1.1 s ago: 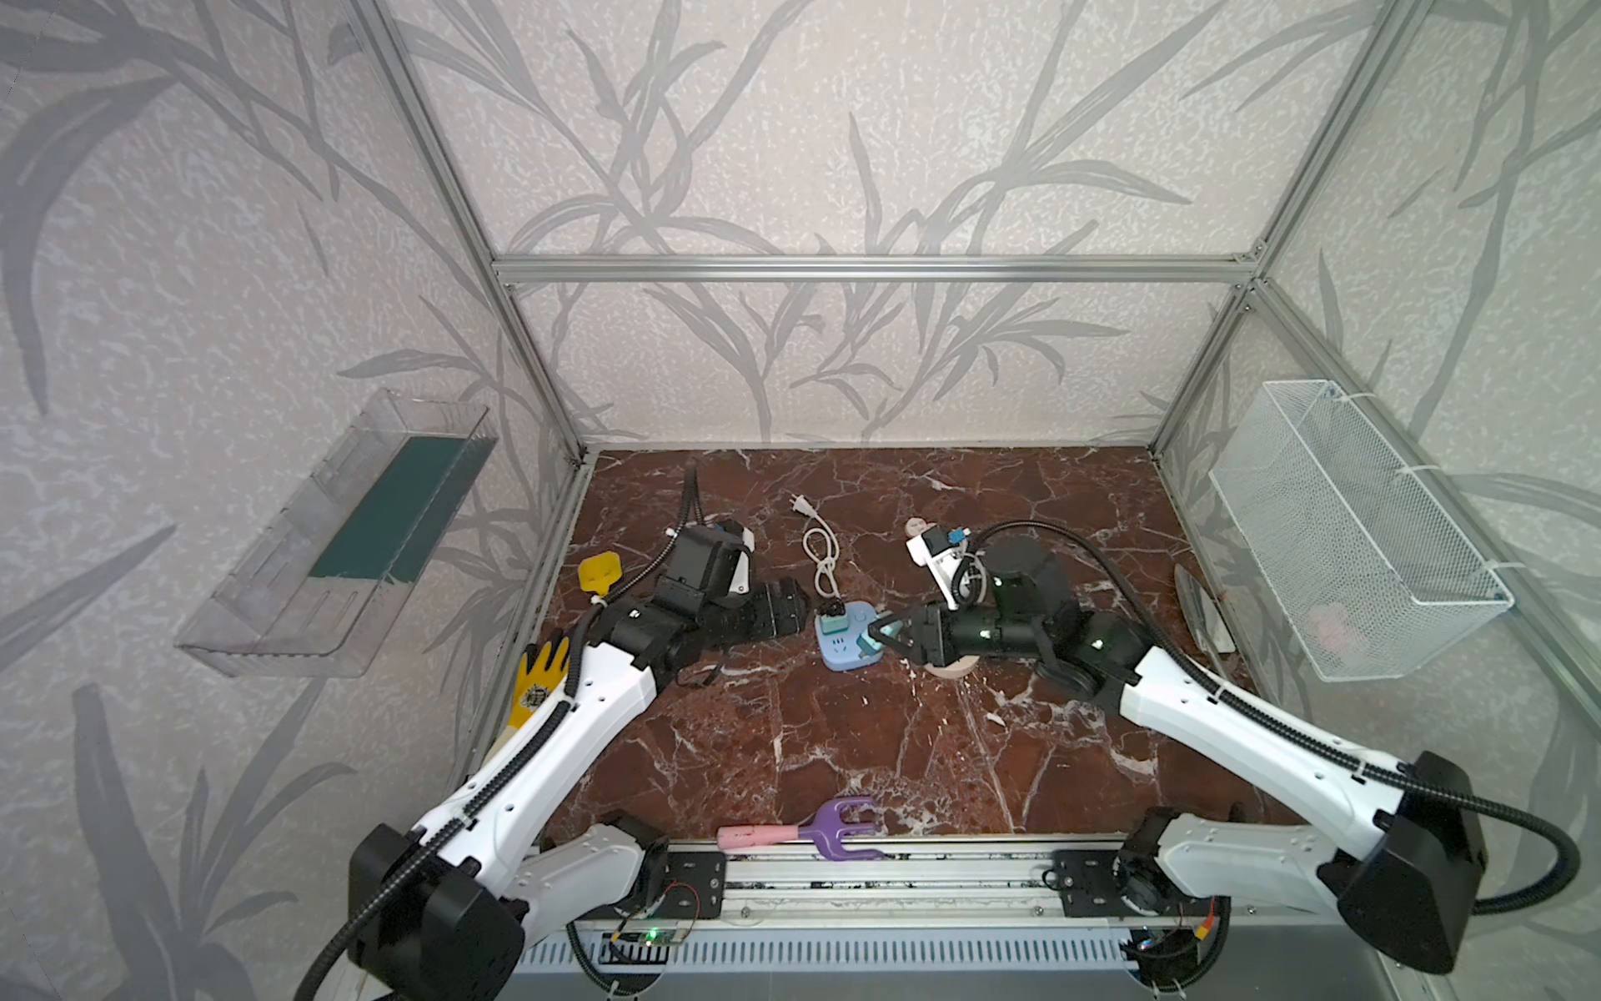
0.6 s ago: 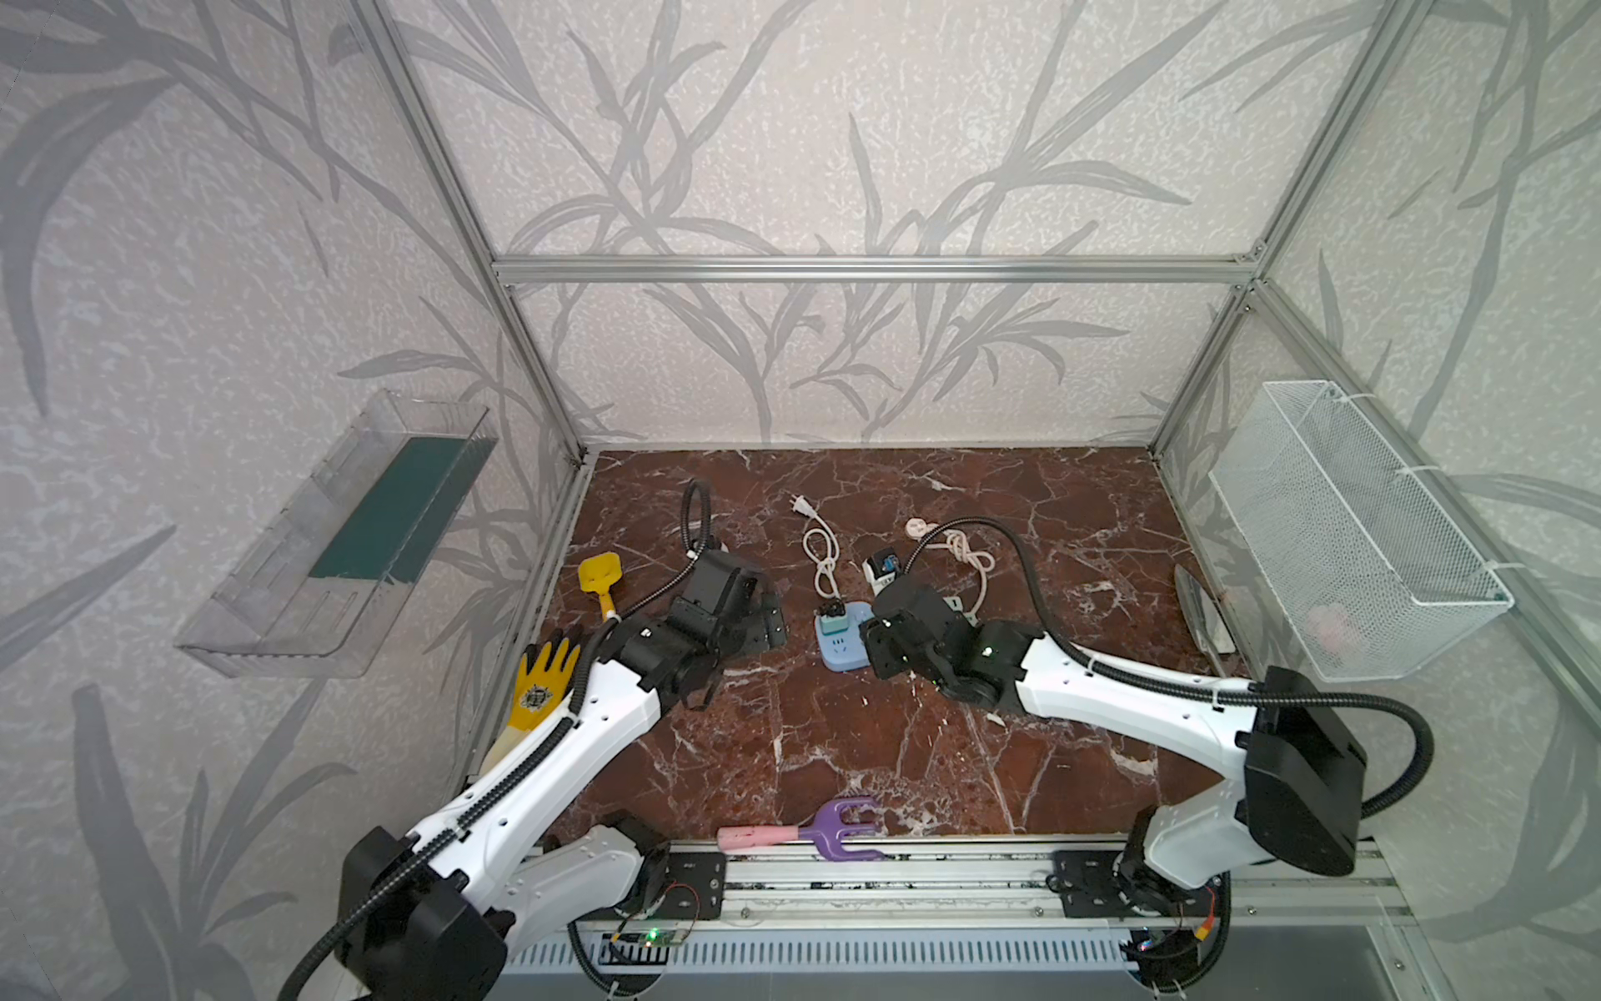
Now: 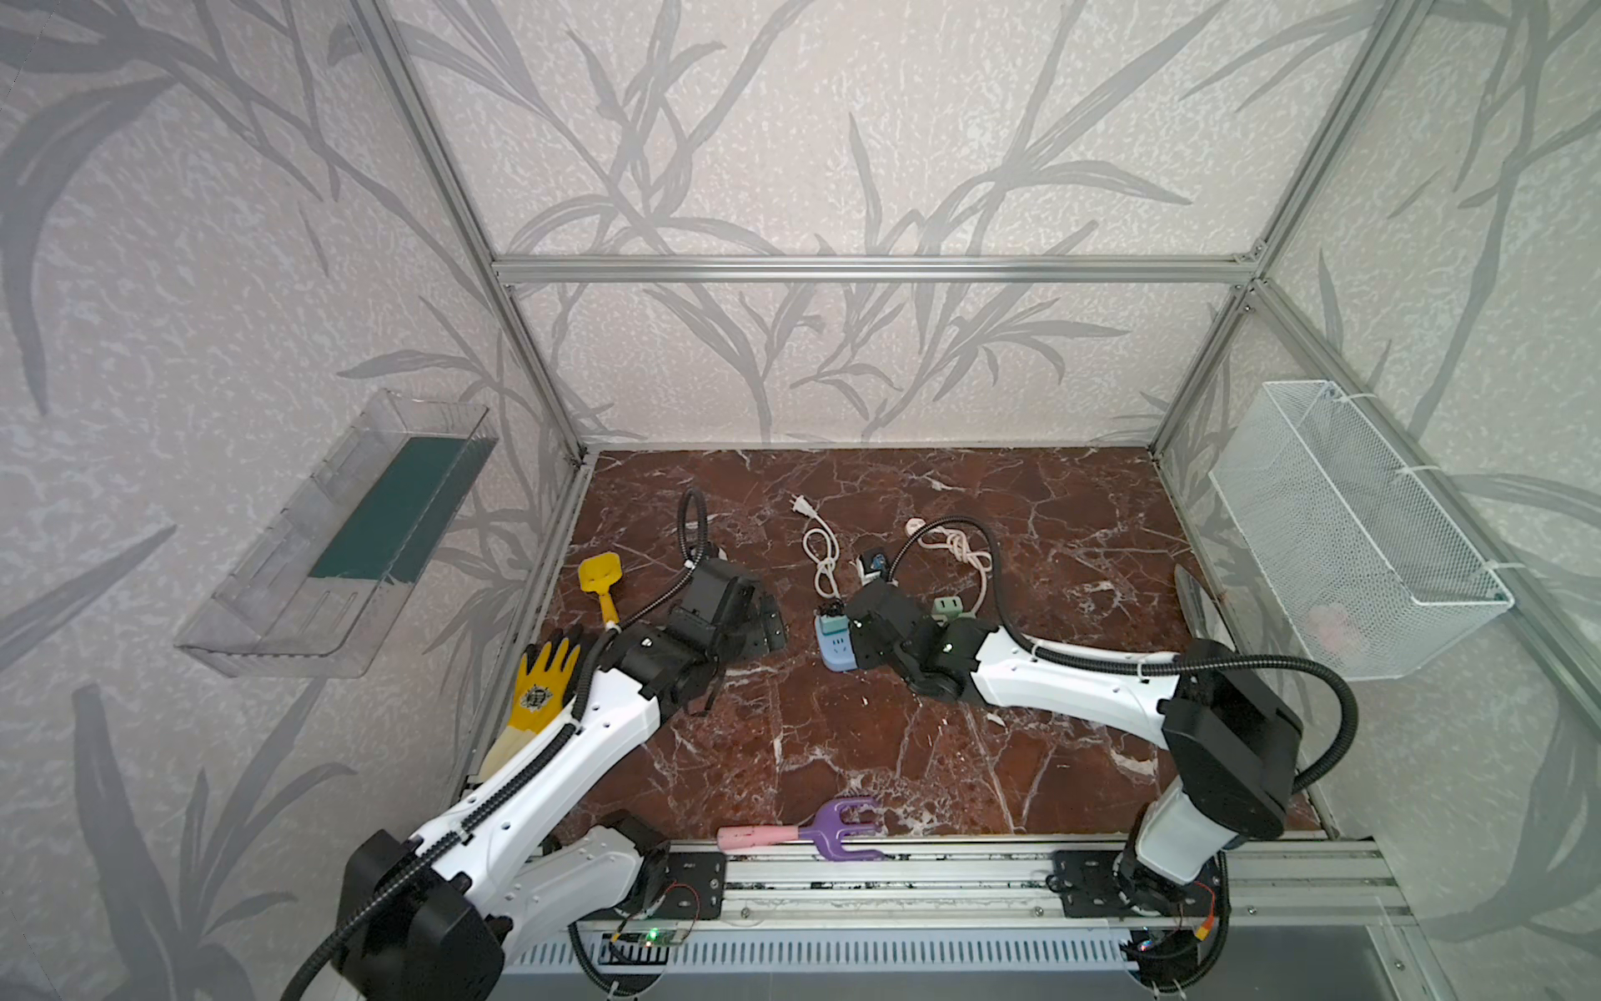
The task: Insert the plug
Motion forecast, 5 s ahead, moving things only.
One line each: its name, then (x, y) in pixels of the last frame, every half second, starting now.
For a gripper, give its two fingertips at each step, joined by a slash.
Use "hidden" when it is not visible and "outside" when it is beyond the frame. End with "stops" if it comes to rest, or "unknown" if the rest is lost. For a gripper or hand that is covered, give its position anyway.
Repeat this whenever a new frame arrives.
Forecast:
robot's right gripper: (856, 619)/(880, 612) (855, 617)/(878, 611) (856, 617)/(879, 612) (856, 619)/(879, 613) (856, 620)/(878, 615) (854, 627)/(877, 622) (854, 629)/(877, 624) (853, 624)/(877, 622) (860, 631)/(883, 629) (858, 636)/(892, 632) (911, 626)/(933, 624)

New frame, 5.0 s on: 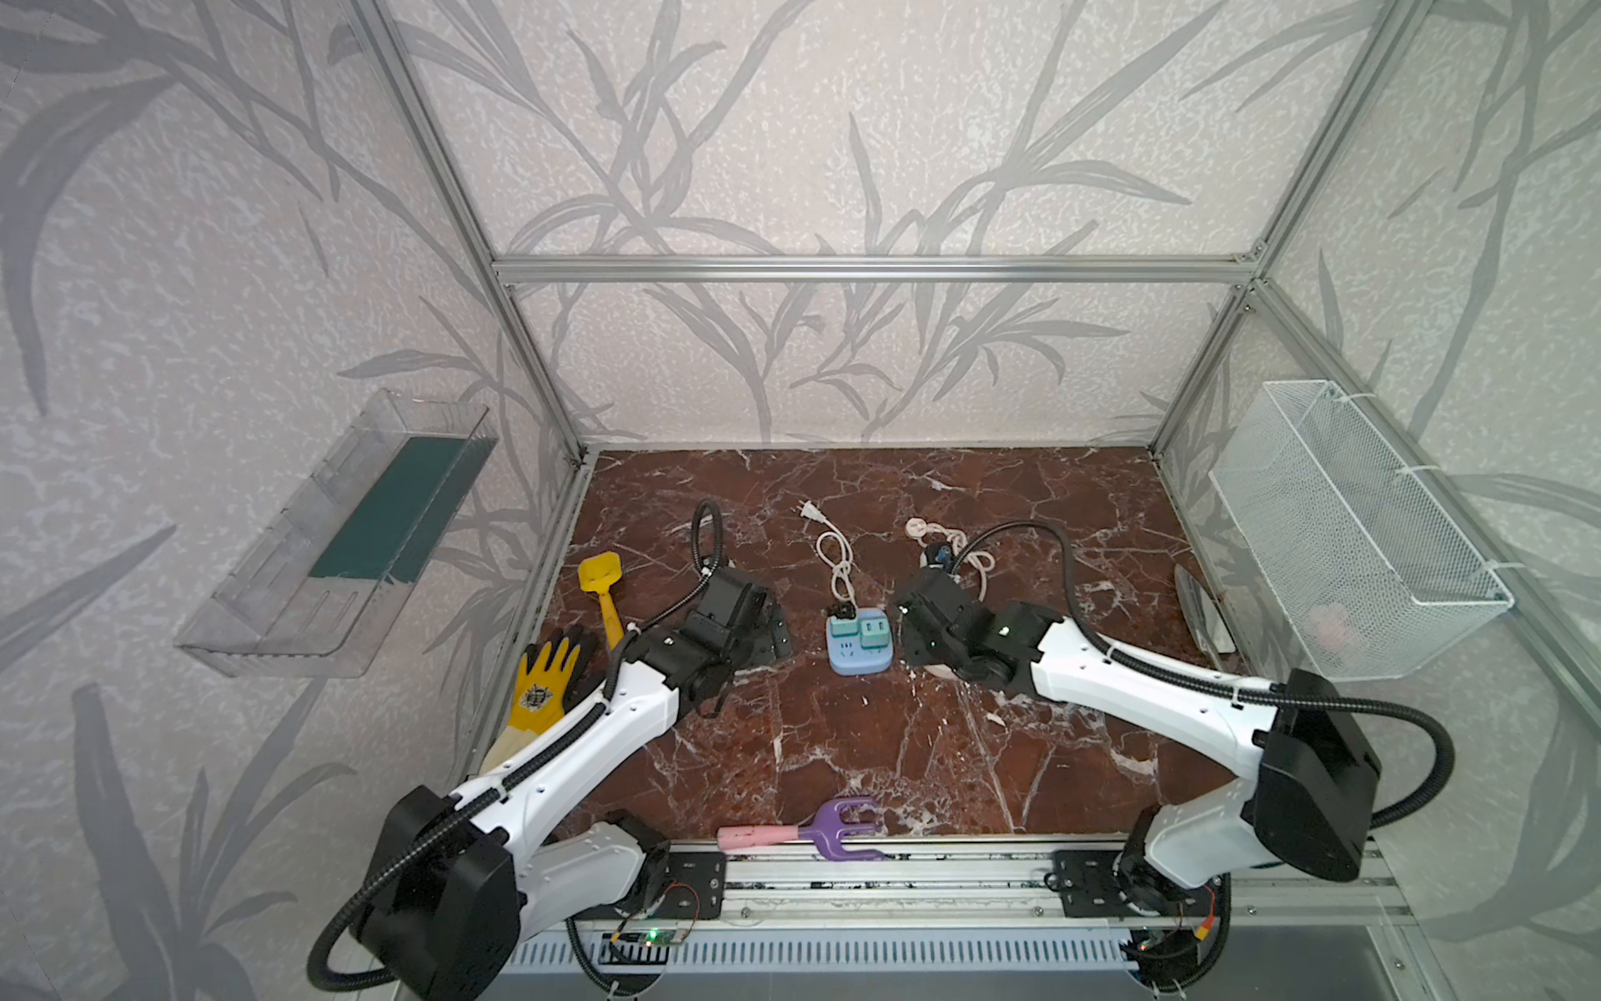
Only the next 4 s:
robot's left gripper: (722, 640)/(781, 626) (724, 640)/(782, 626) (724, 640)/(782, 626) (717, 628)/(780, 615) (675, 594)/(741, 594) (614, 611)/(674, 597) (628, 596)/(690, 586) stops
robot's right gripper: (911, 626)/(933, 624) (944, 619)/(946, 619) (931, 622)/(931, 622) (921, 600)/(949, 600) (959, 617)/(1018, 614) (978, 626)/(1039, 613) (1023, 597)/(1089, 592) (1035, 596)/(1094, 592) (1028, 583)/(1086, 576)

